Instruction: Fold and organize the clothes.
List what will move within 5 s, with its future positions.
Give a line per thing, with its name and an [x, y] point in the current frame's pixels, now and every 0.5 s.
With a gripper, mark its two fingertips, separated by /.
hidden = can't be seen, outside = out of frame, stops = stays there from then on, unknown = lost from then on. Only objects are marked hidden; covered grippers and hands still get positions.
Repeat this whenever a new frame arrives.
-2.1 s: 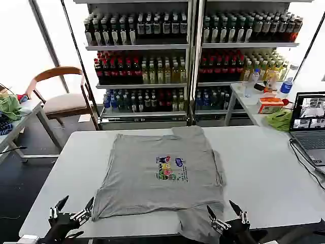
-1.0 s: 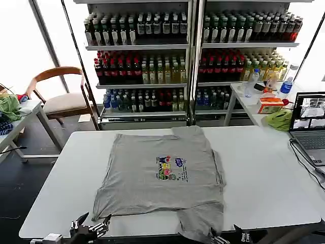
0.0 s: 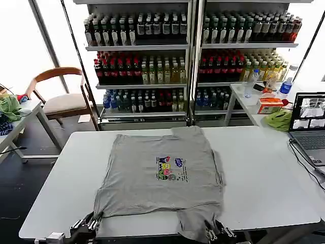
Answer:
grey T-shirt with cartoon print: [162, 177] [161, 179] [161, 181] [162, 179] [161, 173] [161, 166] stops
robot's left gripper: [98, 214]/[99, 214] [96, 215]/[96, 215] [92, 216]/[92, 216] [93, 204]/[94, 204] [98, 188]/[99, 188] [99, 176]/[100, 176] [95, 170]/[111, 171] [91, 166]/[108, 167] [88, 174]/[105, 174] [93, 186]/[110, 187] [93, 189]/[110, 189]
robot's right gripper: [209, 228]/[209, 228] [209, 232]/[209, 232] [209, 229]/[209, 229] [209, 211]/[209, 211] [207, 188]/[207, 188] [203, 171]/[203, 171] [190, 166]/[206, 163] [191, 161]/[207, 158] [199, 168]/[216, 165] [210, 183]/[227, 182] [219, 189]/[219, 189]

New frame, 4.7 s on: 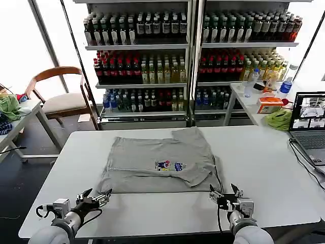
grey T-shirt with cartoon print: [160, 164] [160, 164] [160, 164] [160, 165] [157, 168] [154, 174] [153, 182] [152, 185] stops
robot's left gripper: [94, 188]/[111, 188] [95, 189]/[109, 189] [101, 190]/[101, 190] [101, 190]/[101, 190] [98, 195]/[98, 195] [89, 204]/[89, 204] [83, 211]/[83, 210] [71, 215]/[91, 215] [65, 202]/[85, 202] [71, 179]/[89, 180] [82, 163]/[98, 164]
robot's right gripper: [211, 187]/[229, 186] [219, 191]/[219, 191] [216, 193]/[216, 193] [215, 194]/[215, 194] [211, 194]/[211, 194] [215, 198]/[215, 198] [218, 210]/[218, 210] [209, 216]/[227, 212] [205, 196]/[222, 192] [192, 160]/[207, 156] [189, 139]/[202, 136]

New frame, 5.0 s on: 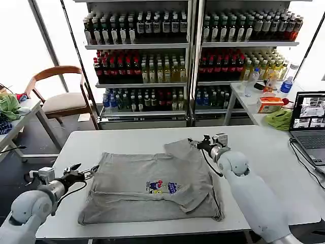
grey T-shirt with cartoon print: [152, 186] [152, 186] [152, 186] [152, 186] [152, 186] [152, 186] [152, 185] [152, 186] [151, 187] [151, 193] [152, 198]
robot's left gripper: [82, 163]/[98, 164] [90, 155]/[105, 156] [94, 153]/[108, 154] [98, 153]/[110, 154] [107, 155]/[107, 155] [107, 154]/[107, 154] [106, 149]/[106, 149] [102, 148]/[102, 148] [97, 150]/[97, 150] [95, 160]/[95, 160] [92, 177]/[92, 177]
robot's right gripper: [189, 139]/[202, 136] [187, 140]/[200, 138] [190, 141]/[190, 141] [187, 143]/[187, 143] [189, 143]/[189, 143] [188, 143]/[188, 143] [189, 139]/[189, 139] [192, 137]/[192, 137] [199, 145]/[199, 145] [206, 164]/[206, 164] [211, 189]/[211, 189]

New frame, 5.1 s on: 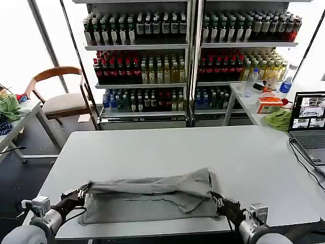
grey T-shirt with cartoon print: [152, 199] [152, 199] [153, 199] [153, 199] [153, 199] [153, 199] [152, 199] [151, 199] [118, 197] [79, 195] [84, 193]
robot's left gripper: [91, 181]/[91, 181] [81, 194]/[99, 196] [75, 189]/[93, 189] [73, 192]/[91, 190] [76, 197]/[94, 193] [90, 199]/[95, 198] [97, 200]/[97, 200] [94, 197]/[94, 197] [66, 189]/[66, 189] [22, 182]/[22, 182] [30, 161]/[30, 161]
robot's right gripper: [211, 193]/[211, 193] [202, 204]/[219, 201] [203, 197]/[220, 193] [211, 179]/[230, 174] [216, 178]/[235, 172] [215, 178]/[235, 172] [216, 178]/[235, 172] [214, 178]/[233, 173] [214, 177]/[233, 171] stops

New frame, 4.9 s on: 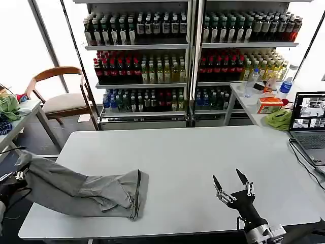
grey T-shirt with cartoon print: [80, 193] [100, 192] [111, 193] [115, 195] [118, 196] [119, 196] [119, 196] [119, 196] [118, 196] [118, 196] [94, 193]
robot's left gripper: [22, 166]/[22, 166] [71, 158]/[71, 158] [109, 167]/[109, 167] [135, 181]/[136, 181] [134, 183]/[150, 186] [118, 174]/[135, 177] [95, 176]/[112, 176] [85, 186]/[102, 185] [92, 190]/[92, 190] [97, 189]/[97, 189] [80, 183]/[80, 183]

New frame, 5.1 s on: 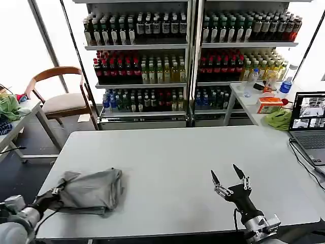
grey T-shirt with cartoon print: [88, 192] [33, 181] hidden hidden hidden hidden hidden hidden hidden hidden hidden
folded grey shirt with orange trim: hidden hidden hidden hidden [113, 190] [119, 191] [125, 191] [131, 192] [140, 190] [148, 187] [164, 184]
robot's left gripper: [71, 183]/[71, 183] [15, 165]/[15, 165] [7, 146]/[7, 146] [76, 166]/[76, 166] [128, 179]/[135, 178] [152, 173]/[166, 168] [133, 148]/[147, 143] [92, 137]/[107, 133] [67, 139]/[84, 135] [62, 143]/[79, 138] [64, 145]/[81, 140]
robot's right gripper: [213, 171]/[232, 167] [211, 171]/[229, 166] [211, 169]/[229, 165] [212, 171]/[231, 167] [207, 171]/[225, 167] [197, 171]/[215, 168] [178, 179]/[194, 175] [152, 189]/[166, 183] [151, 192]/[151, 192] [156, 190]/[156, 190] [181, 184]/[181, 184]

